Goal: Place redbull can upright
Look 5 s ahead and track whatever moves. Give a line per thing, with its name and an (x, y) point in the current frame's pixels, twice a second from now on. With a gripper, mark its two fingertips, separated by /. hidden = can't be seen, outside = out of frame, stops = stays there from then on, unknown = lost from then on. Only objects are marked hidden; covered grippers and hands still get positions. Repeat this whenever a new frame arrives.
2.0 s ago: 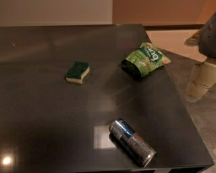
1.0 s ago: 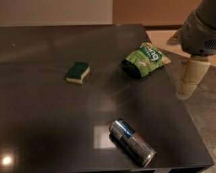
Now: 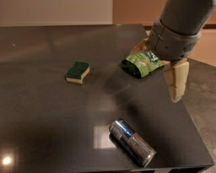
robot gripper: (130, 54)/(175, 102) (118, 64)/(174, 103) (109, 73)/(173, 102) (102, 82)/(170, 100) (99, 90)/(168, 97) (93, 86)/(160, 94) (90, 88)/(157, 94) (86, 105)/(152, 101) (85, 129)/(150, 110) (87, 151)/(151, 119) (92, 168)/(155, 126)

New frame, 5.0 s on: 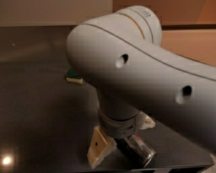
blue and silver Red Bull can: (132, 142) (132, 142) (132, 142) (132, 142) (132, 142) (131, 142) (129, 142) (122, 135) (114, 128) (110, 120) (104, 115)
robot gripper: (92, 168)/(155, 126) (98, 172)/(157, 129) (103, 172)/(159, 131) (108, 172)/(161, 132) (117, 172)/(158, 138) (128, 165)/(151, 145) (127, 161)/(147, 145) (114, 152)/(138, 142) (101, 143)/(128, 140) (92, 134)/(123, 137) (86, 127)/(117, 134)

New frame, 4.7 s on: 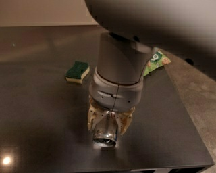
blue and silver Red Bull can: (108, 118) (103, 114) (100, 111) (100, 109) (99, 106) (99, 105) (99, 104) (98, 105) (98, 105) (96, 106) (93, 109)
robot gripper: (90, 131)/(122, 135) (83, 125)/(115, 134) (80, 120)/(111, 132) (78, 115)/(108, 130) (76, 109)/(106, 128) (78, 106)/(104, 125) (81, 104)/(105, 124) (80, 103)/(103, 124) (80, 103)/(103, 123) (80, 102)/(103, 123) (78, 104)/(102, 125)

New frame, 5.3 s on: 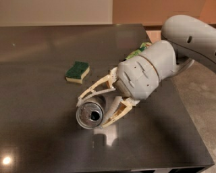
blue and silver Red Bull can: (91, 112) (91, 114) (95, 115) (101, 118) (106, 121) (105, 121) (105, 121) (108, 122) (115, 121) (125, 121) (132, 119)
robot gripper: (77, 106)/(100, 127) (78, 105)/(96, 131) (82, 103)/(94, 133) (87, 106)/(95, 134) (91, 112)/(99, 138) (91, 111)/(99, 137) (93, 109)/(98, 137) (99, 109)/(100, 136) (109, 108)/(107, 134) (122, 107)/(117, 131) (132, 106)/(123, 127)

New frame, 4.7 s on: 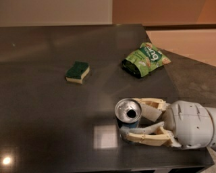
blue and silver Red Bull can: (128, 120) (134, 118) (136, 116) (134, 111) (131, 106) (128, 101) (123, 95) (120, 94) (118, 94) (117, 96) (117, 97)
robot gripper: (126, 107)/(120, 130) (135, 105)/(124, 126) (139, 104)/(125, 121) (136, 100)/(123, 114) (132, 95)/(121, 108) (127, 90)/(118, 102) (123, 85)/(114, 97) (120, 84)/(111, 95) (118, 84)/(109, 96) (117, 85)/(109, 97) (116, 87)/(108, 99)

